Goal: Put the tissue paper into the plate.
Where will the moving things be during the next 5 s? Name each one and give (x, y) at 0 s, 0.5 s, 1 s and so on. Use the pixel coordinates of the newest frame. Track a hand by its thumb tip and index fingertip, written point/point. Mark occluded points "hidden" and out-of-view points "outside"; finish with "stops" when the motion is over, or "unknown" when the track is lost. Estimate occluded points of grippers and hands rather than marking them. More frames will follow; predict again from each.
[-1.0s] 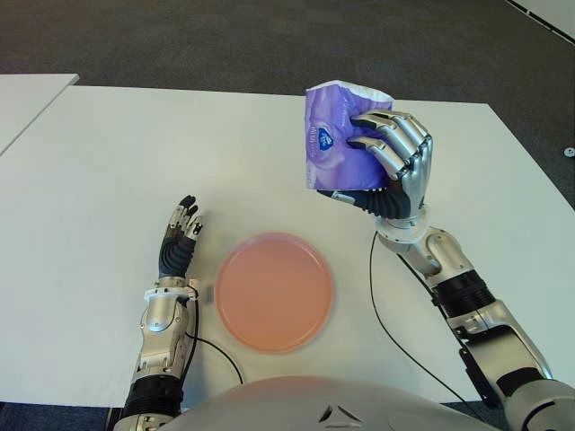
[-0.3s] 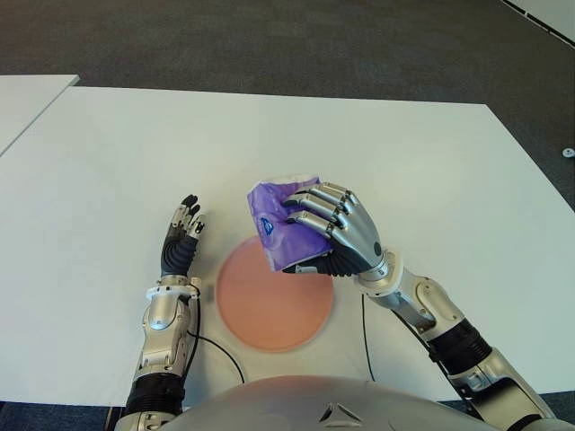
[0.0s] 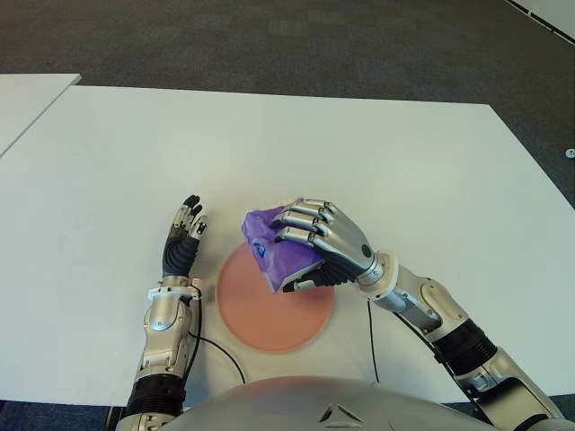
purple tissue pack: (282, 244) (274, 263) (271, 268) (268, 272) (265, 275) (272, 281) (272, 274) stops
right robot hand: (283, 289)/(275, 239) (279, 308)/(262, 259) (275, 312)/(260, 260) (271, 315)/(256, 263) (268, 317)/(251, 264) (275, 335)/(233, 261) (274, 337)/(235, 263) (276, 330)/(240, 257) (306, 261)/(285, 182) (358, 209)/(359, 128) (362, 213)/(365, 139)

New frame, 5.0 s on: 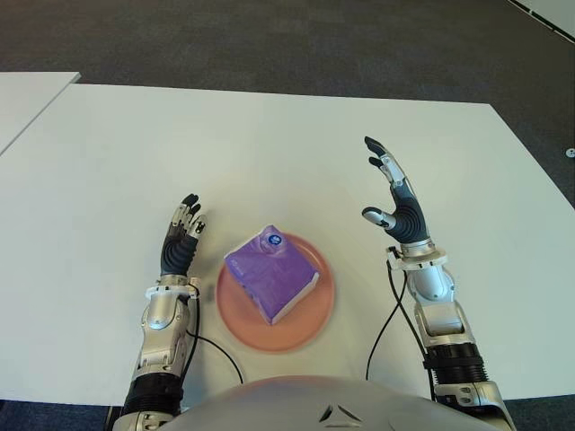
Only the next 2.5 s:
right robot hand: (362, 213)/(365, 139) (361, 213)/(364, 138) (362, 214)/(372, 145) (349, 214)/(363, 181) (354, 208)/(367, 177) (359, 203)/(370, 172)

